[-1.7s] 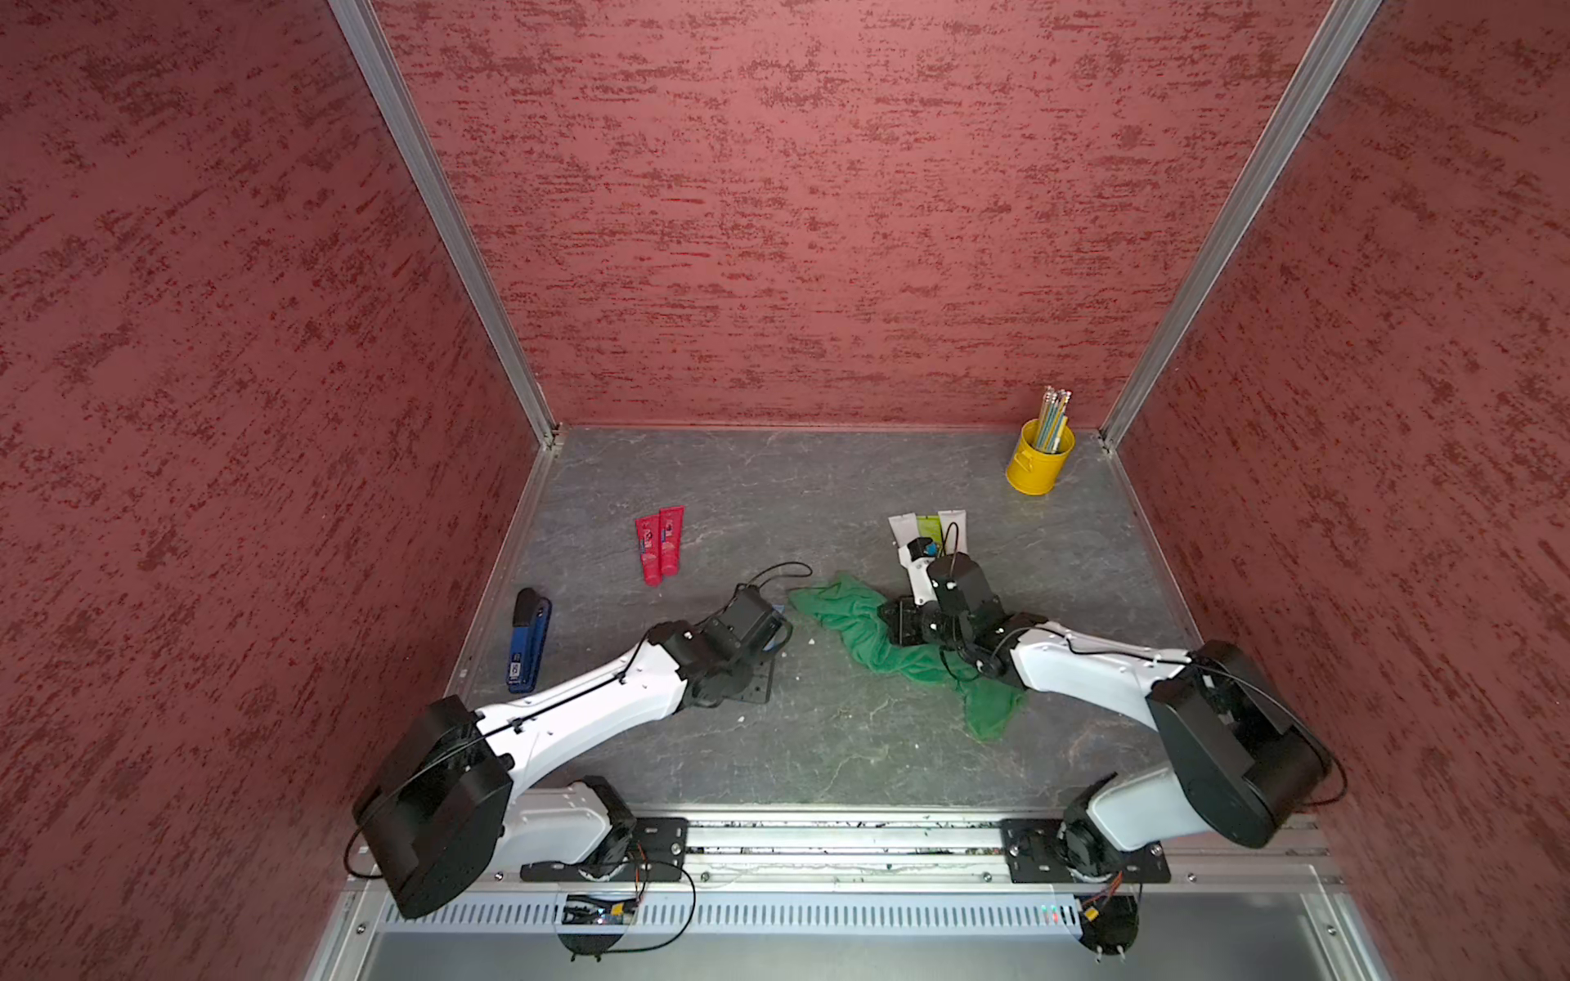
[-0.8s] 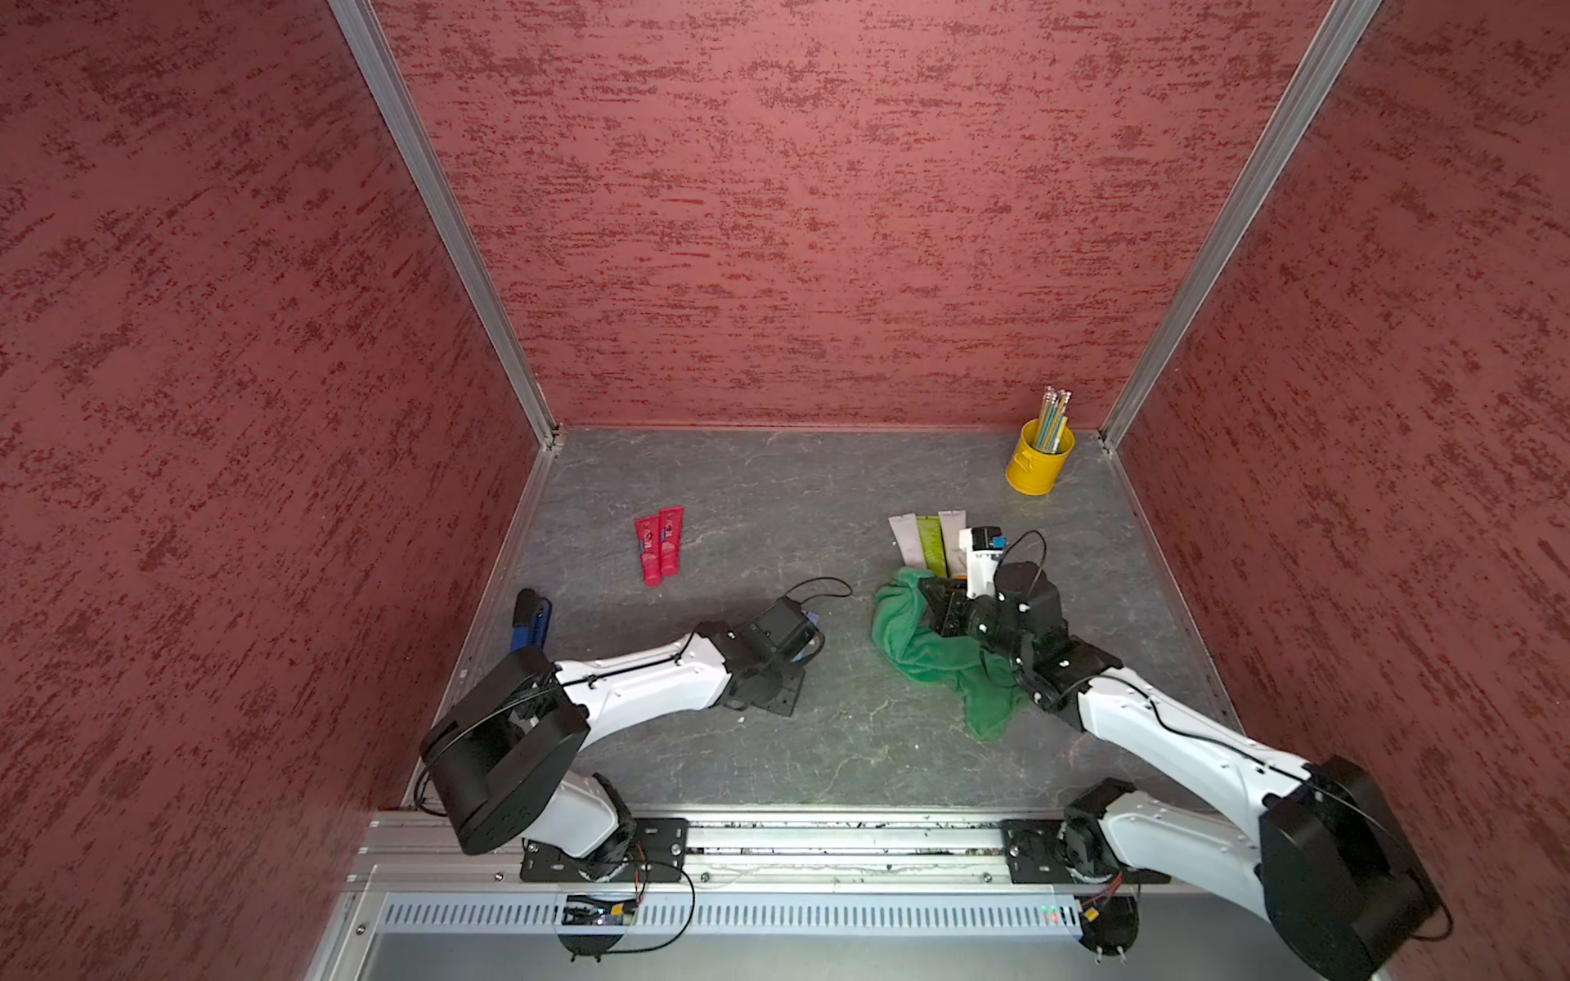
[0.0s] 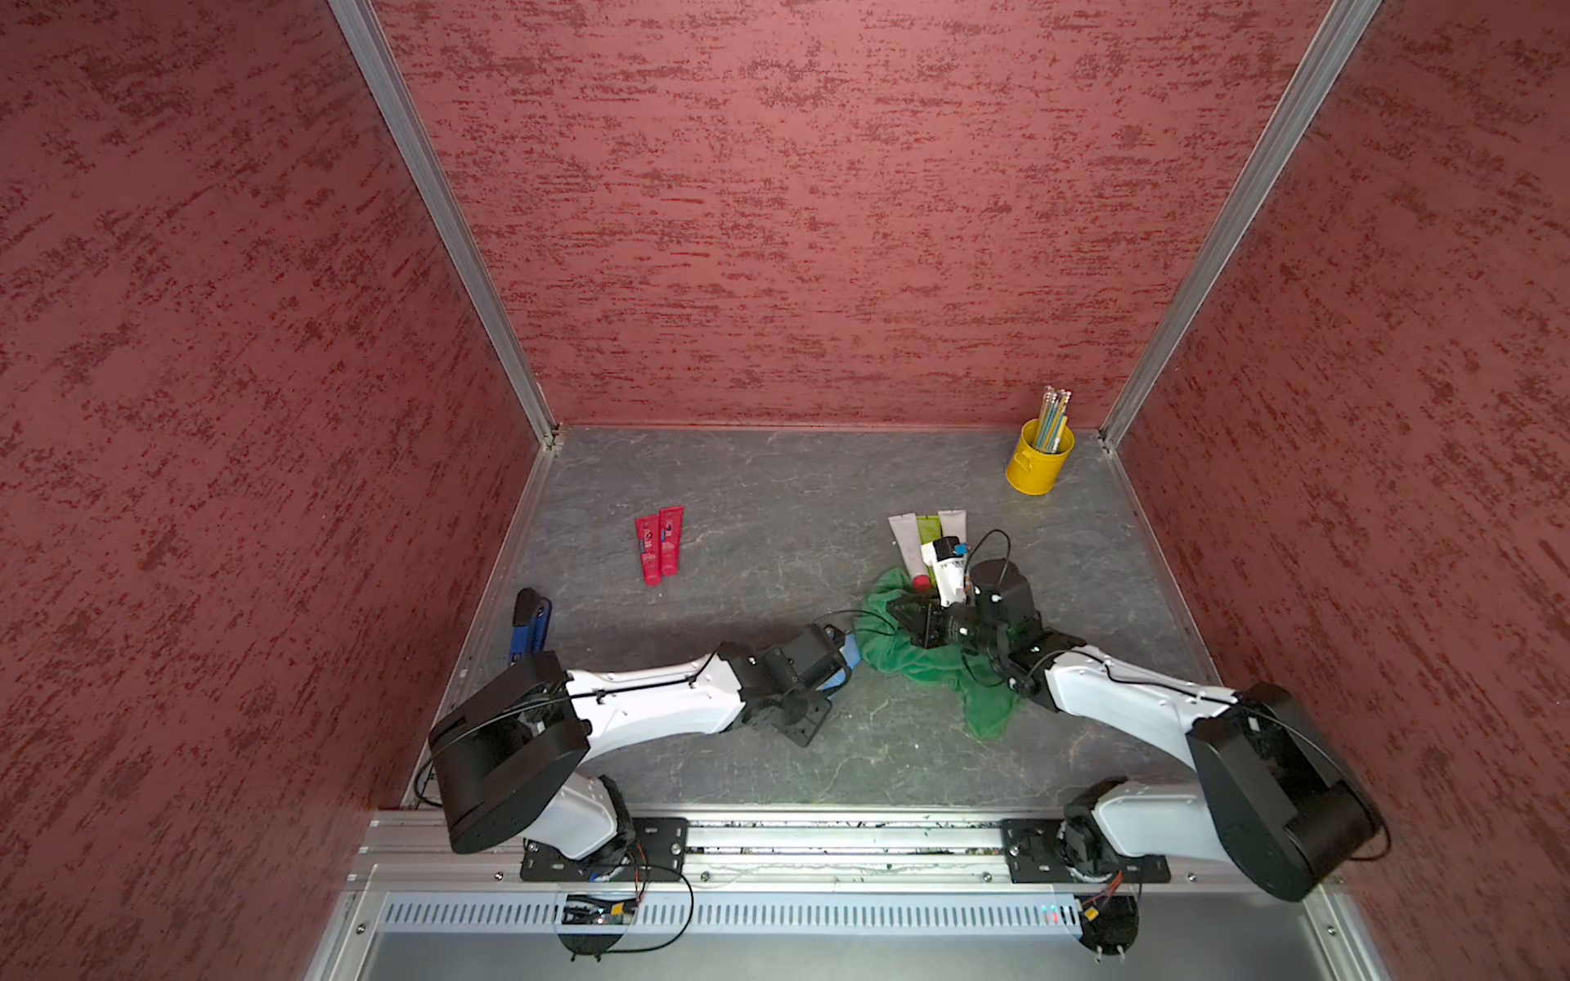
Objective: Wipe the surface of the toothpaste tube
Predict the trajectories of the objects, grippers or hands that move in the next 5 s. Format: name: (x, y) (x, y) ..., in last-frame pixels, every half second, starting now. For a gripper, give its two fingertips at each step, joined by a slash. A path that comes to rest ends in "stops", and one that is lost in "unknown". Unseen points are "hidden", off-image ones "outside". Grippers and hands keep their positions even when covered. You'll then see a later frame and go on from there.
robot's right gripper: (891, 604)/(892, 604) (864, 612)/(865, 612) (838, 652)/(838, 652) (837, 664)/(838, 664) (840, 616)/(841, 616) (832, 640)/(832, 640) (831, 649)/(831, 649) (852, 639)/(853, 639) (815, 677)/(815, 677) (853, 615)/(853, 615) (826, 644)/(827, 644)

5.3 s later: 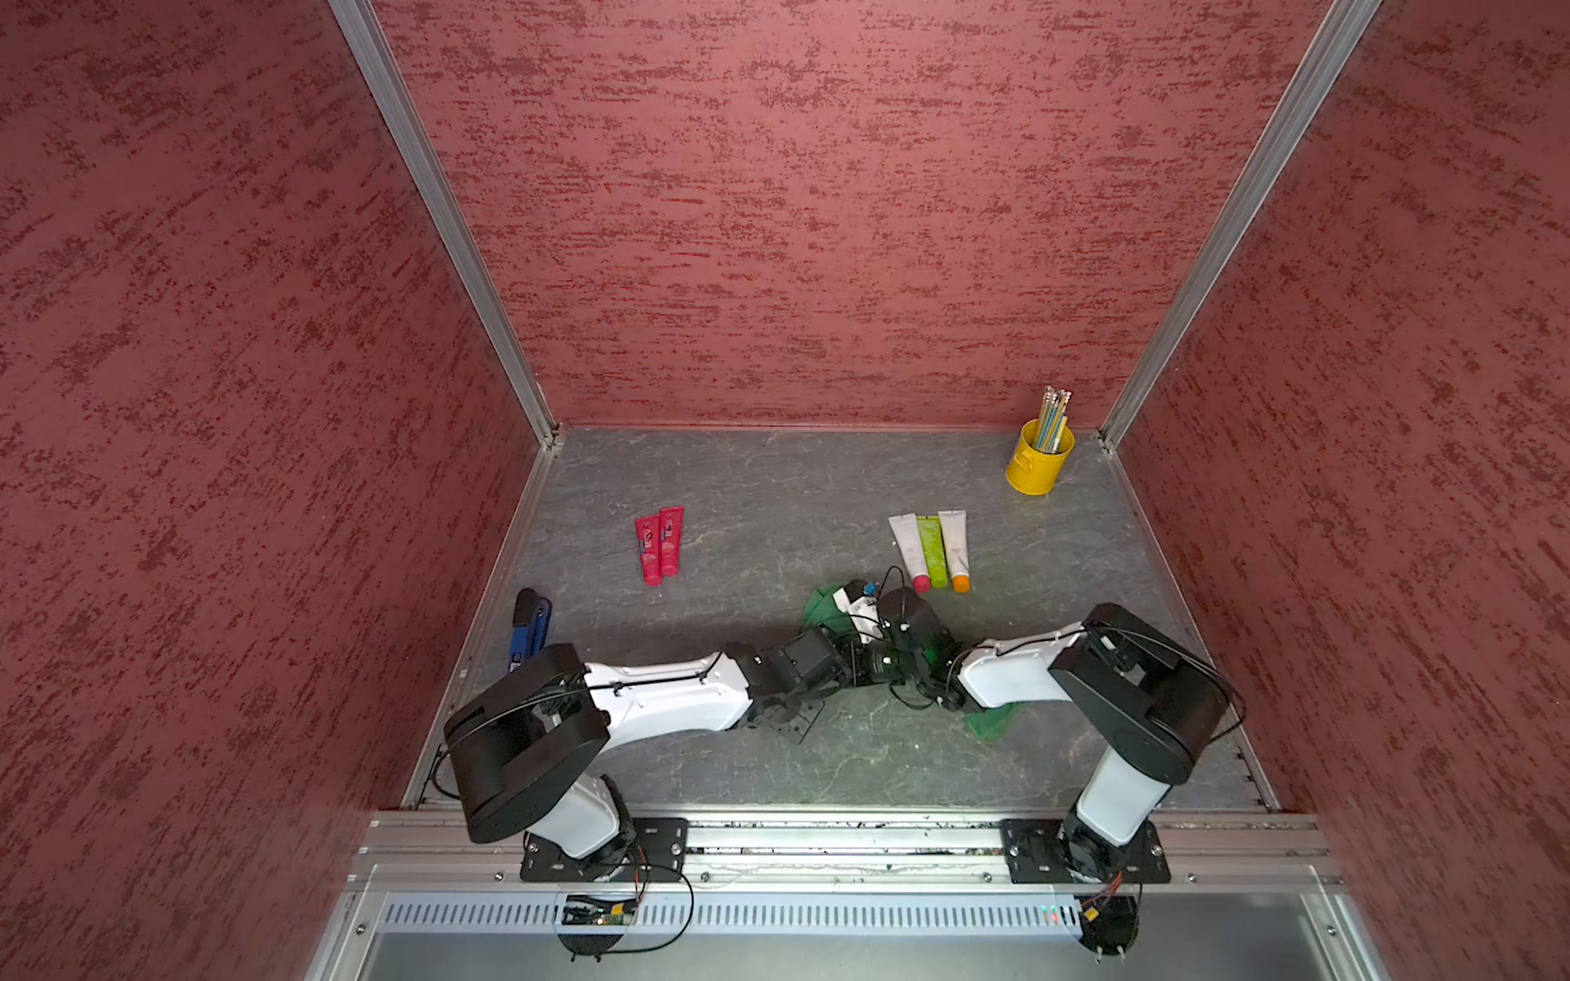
blue toothpaste tube: hidden hidden hidden hidden hidden hidden hidden hidden (792, 576) (867, 564) (882, 561)
robot's left gripper: (787, 700)/(800, 710) (790, 695)/(803, 705) (787, 698)/(800, 708) (790, 694)/(803, 704) (788, 697)/(801, 706) (790, 695)/(803, 704) (789, 695)/(802, 704) (775, 674)/(789, 681) (768, 606)/(783, 607) (840, 600)/(854, 602) (851, 579)/(879, 583)
robot's right gripper: (813, 665)/(814, 665) (848, 627)/(849, 627) (813, 673)/(814, 673) (850, 625)/(851, 625) (825, 658)/(826, 658) (842, 631)/(842, 631) (825, 651)/(825, 651) (873, 639)/(874, 639) (863, 669)/(864, 668) (851, 668)/(852, 667) (851, 669)/(851, 669)

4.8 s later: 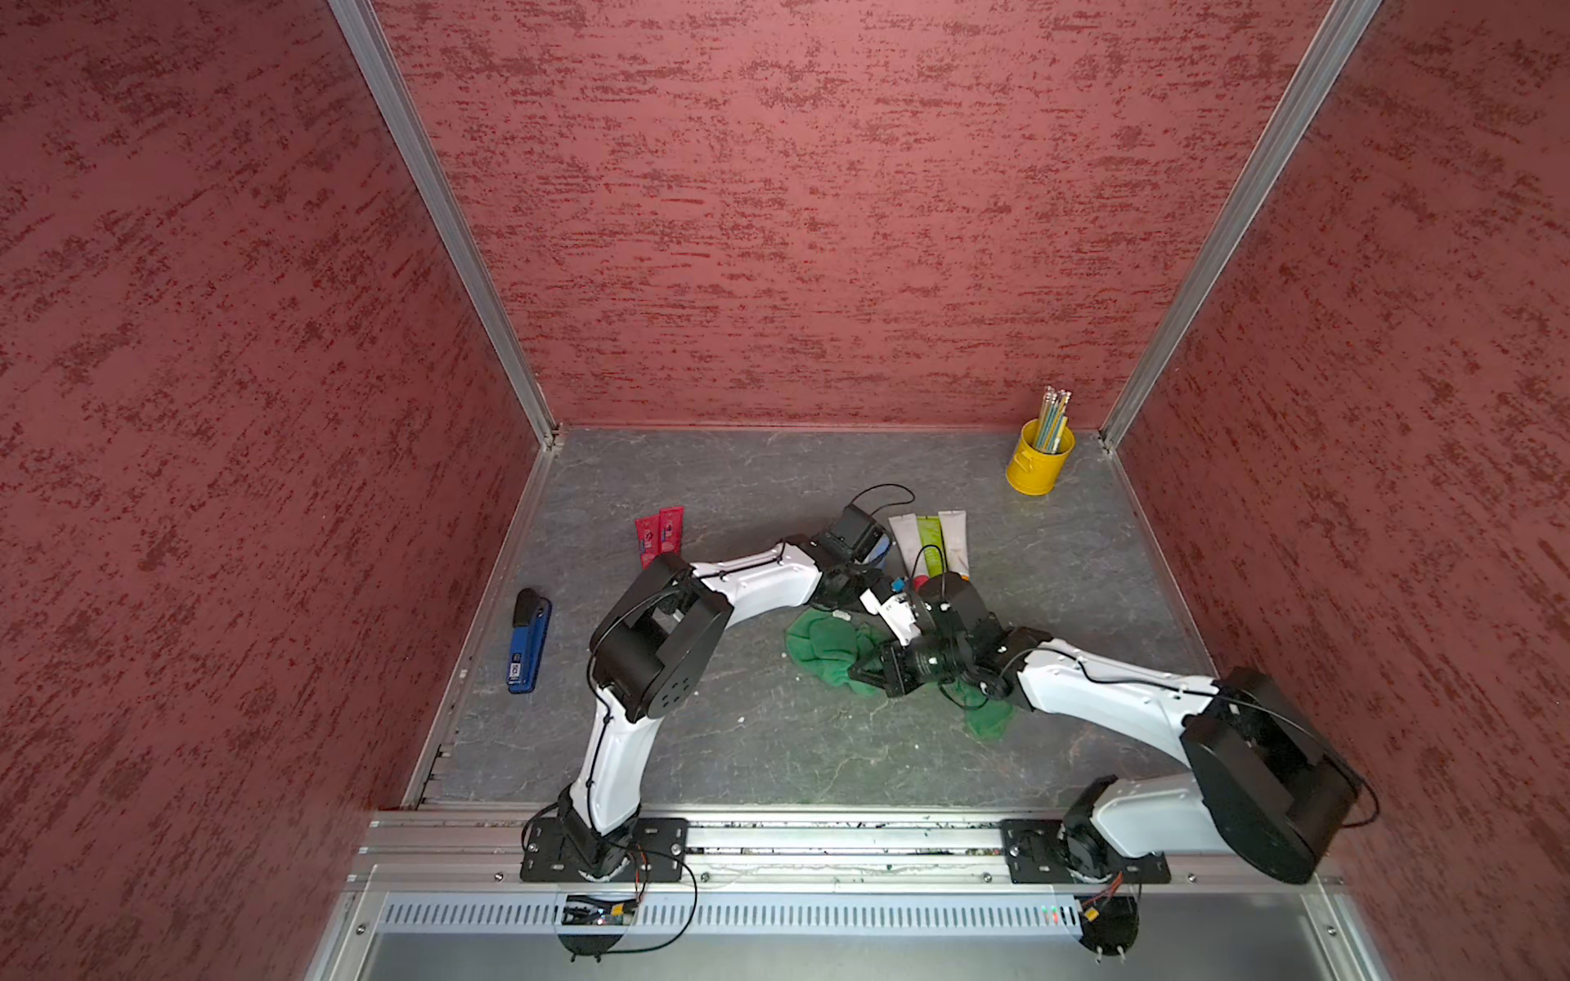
robot's left gripper: (856, 595)/(880, 599) (836, 545)/(851, 544) (860, 576)/(876, 575) (871, 570)/(888, 569) (877, 568)/(893, 566) (886, 562)/(904, 558) (873, 567)/(892, 564) (783, 547)/(807, 545) (670, 560)/(695, 555) (655, 558)/(679, 552) (669, 560)/(688, 555)
robot's right gripper: (851, 672)/(852, 672) (835, 644)/(836, 644) (826, 652)/(827, 651) (825, 654)/(826, 654) (825, 654)/(825, 654) (825, 654)/(825, 654) (826, 657)/(827, 656) (831, 654)/(831, 654) (842, 640)/(843, 640) stops

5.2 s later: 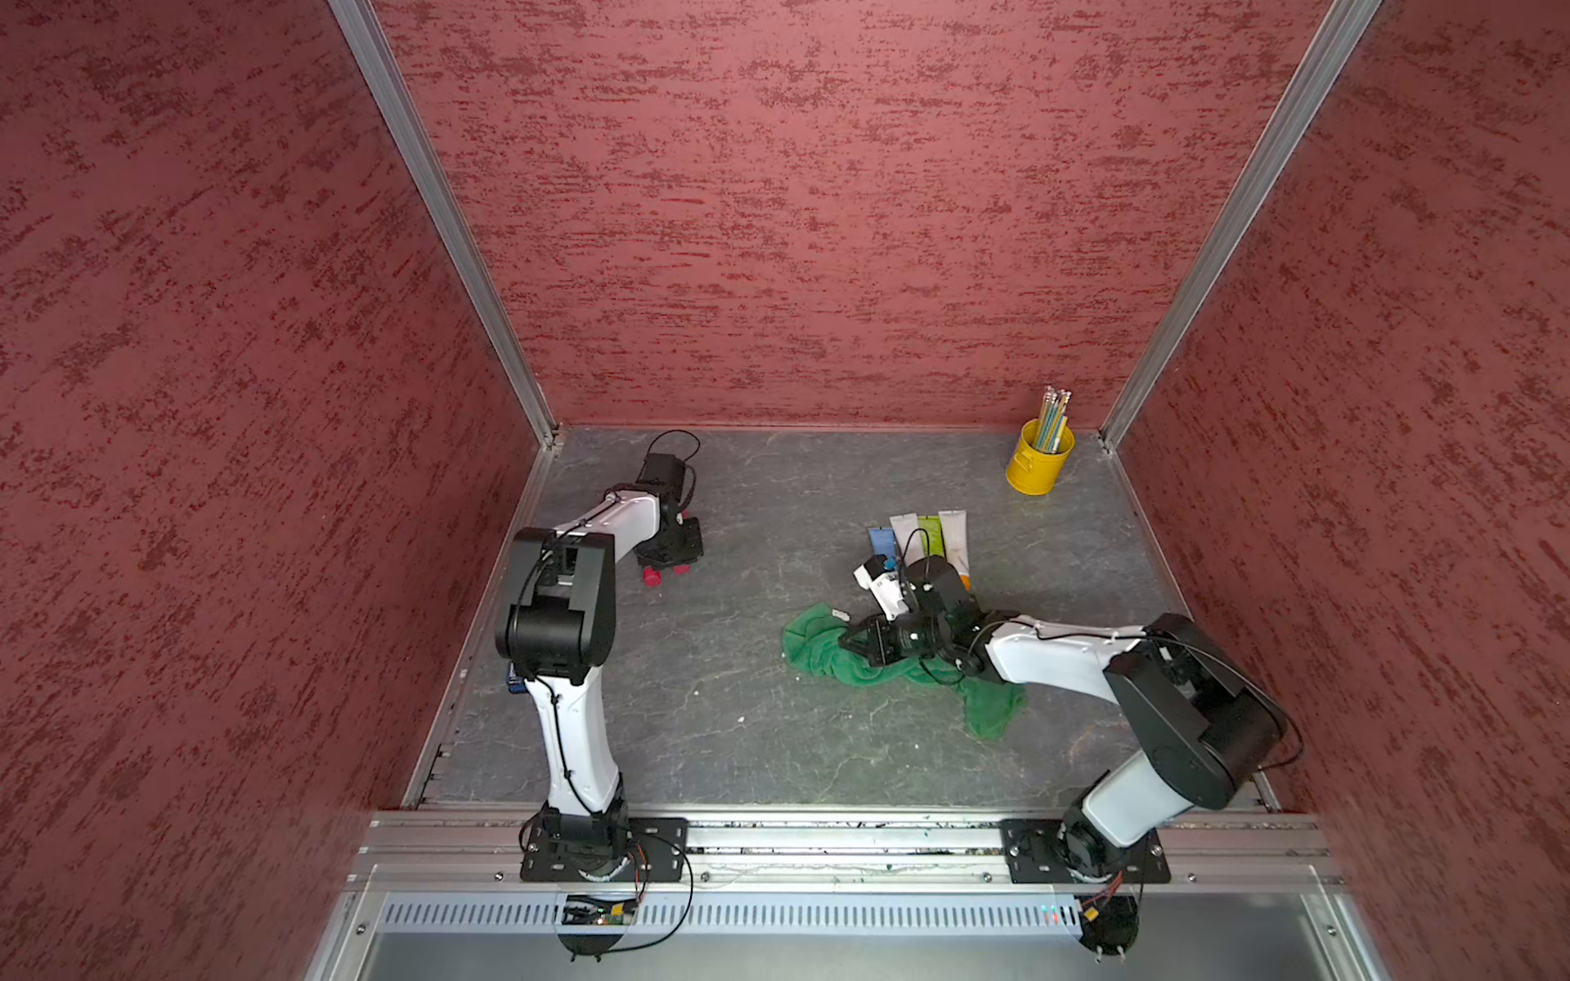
green cloth: (900, 662) (907, 660) (935, 651) (930, 652) (927, 657) (917, 659) (913, 657) stops
red toothpaste tube: (679, 542) (739, 581) (823, 662) (827, 672) (820, 677) (819, 678) (819, 679) hidden (819, 679) hidden (819, 679)
robot's left gripper: (675, 561)/(690, 558) (728, 588)/(742, 591) (796, 692)/(808, 702) (790, 702)/(813, 720) stops
robot's right gripper: (843, 639)/(844, 639) (869, 624)/(870, 623) (912, 590)/(913, 590) (870, 627)/(871, 627) (831, 651)/(832, 651) (808, 678)/(809, 678) (843, 655)/(844, 655) (817, 688)/(818, 688) (851, 651)/(851, 651) (809, 683)/(809, 683) (848, 644)/(849, 644)

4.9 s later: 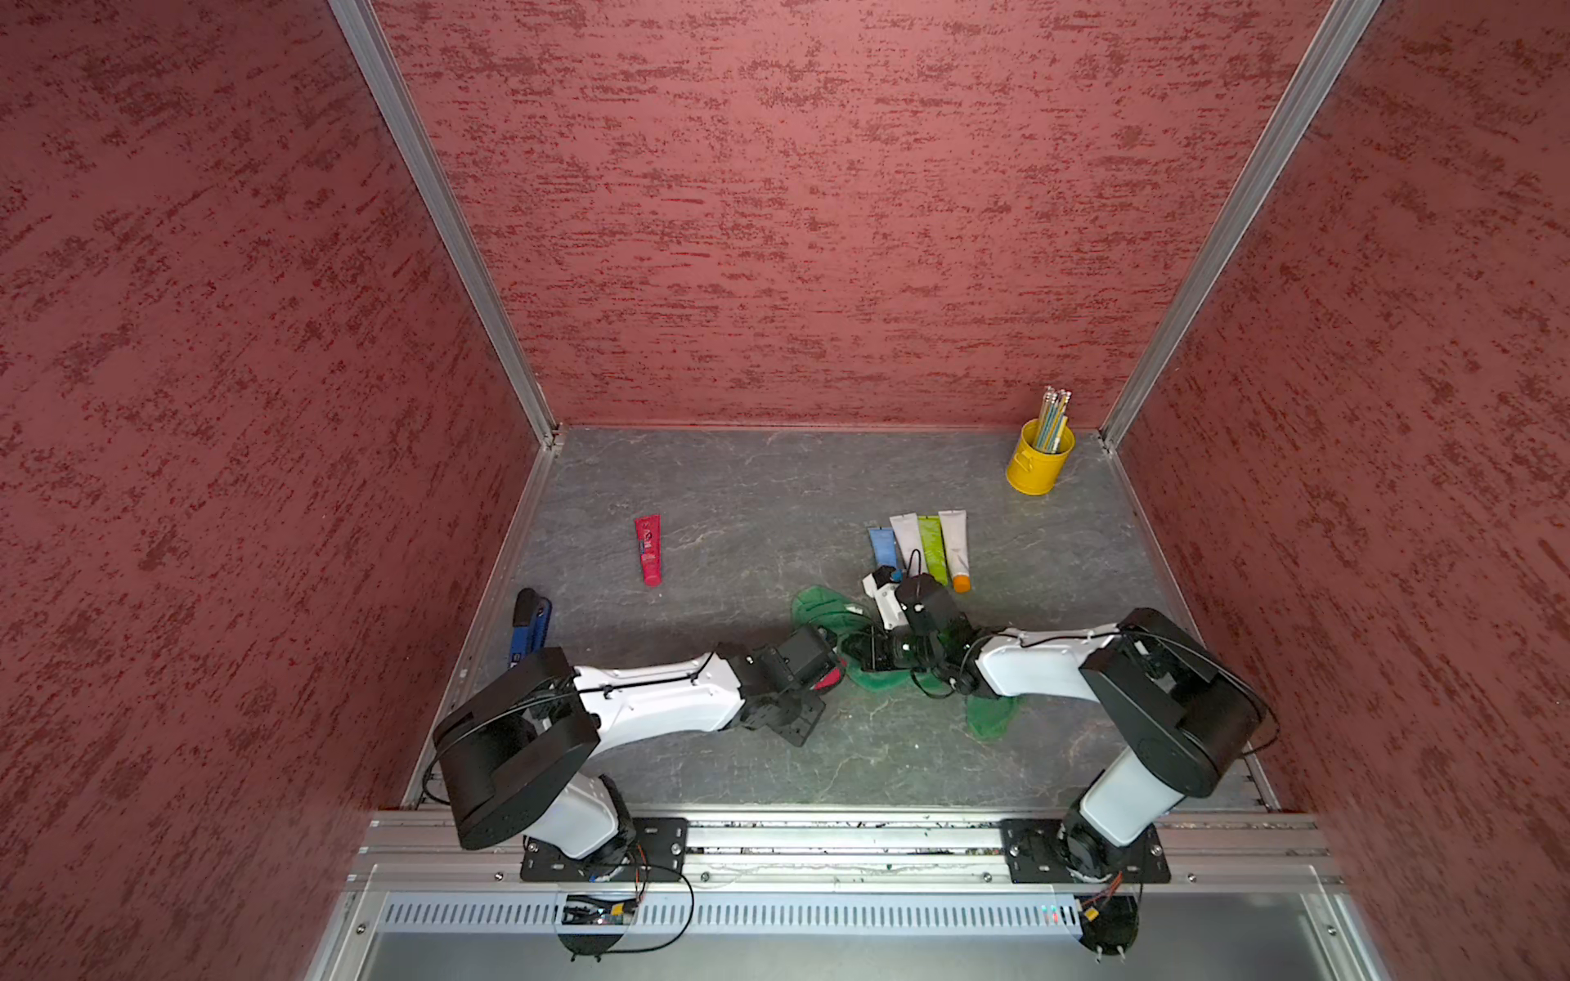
robot's left gripper: (793, 708)/(807, 718) (792, 709)/(805, 719) (794, 707)/(807, 717) (792, 709)/(805, 719) (794, 707)/(807, 717) (792, 709)/(805, 719) (794, 708)/(807, 718) (792, 710)/(805, 720) (785, 703)/(799, 712) (771, 702)/(802, 713) (773, 662)/(795, 660)
robot's right gripper: (846, 645)/(848, 645) (814, 683)/(815, 682) (840, 652)/(841, 652) (808, 696)/(809, 696) (851, 641)/(851, 641) (807, 684)/(808, 684) (850, 638)/(851, 638) (825, 663)/(826, 663) (844, 644)/(844, 644) (897, 605)/(897, 605) (896, 604)/(897, 604)

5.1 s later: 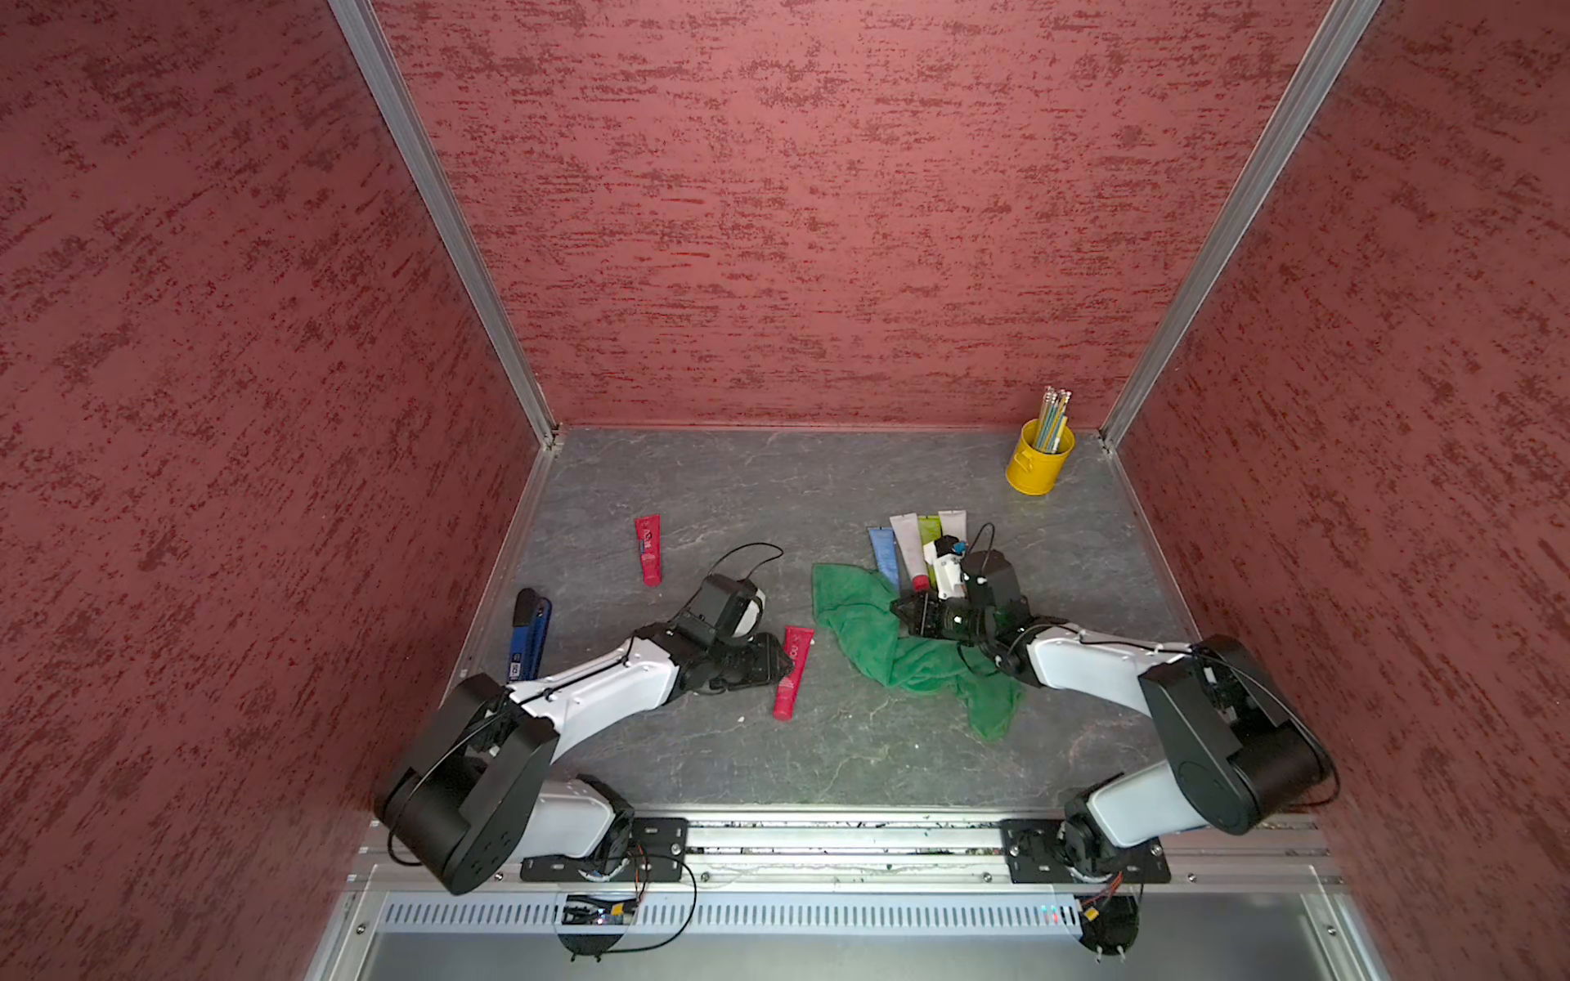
red toothpaste tube: (792, 672) (796, 671) (796, 668) (776, 663) (758, 651) (782, 660) (801, 669) (805, 669) (809, 668) (811, 670) (807, 682)
robot's left gripper: (771, 671)/(792, 667) (783, 685)/(794, 683) (797, 678)/(802, 678) (770, 662)/(773, 663) (750, 652)/(751, 652) (777, 658)/(784, 663) (754, 640)/(792, 650) (767, 687)/(802, 694) (779, 691)/(792, 696) (779, 714)/(796, 724) (781, 716)/(795, 723)
robot's right gripper: (895, 605)/(896, 605) (891, 605)/(892, 605) (890, 606)/(891, 606) (889, 603)/(890, 604) (889, 603)/(890, 603) (889, 603)/(890, 603) (889, 603)/(890, 603) (889, 605)/(890, 605) (897, 583)/(898, 583) (863, 601)/(864, 601) (830, 650)/(831, 650)

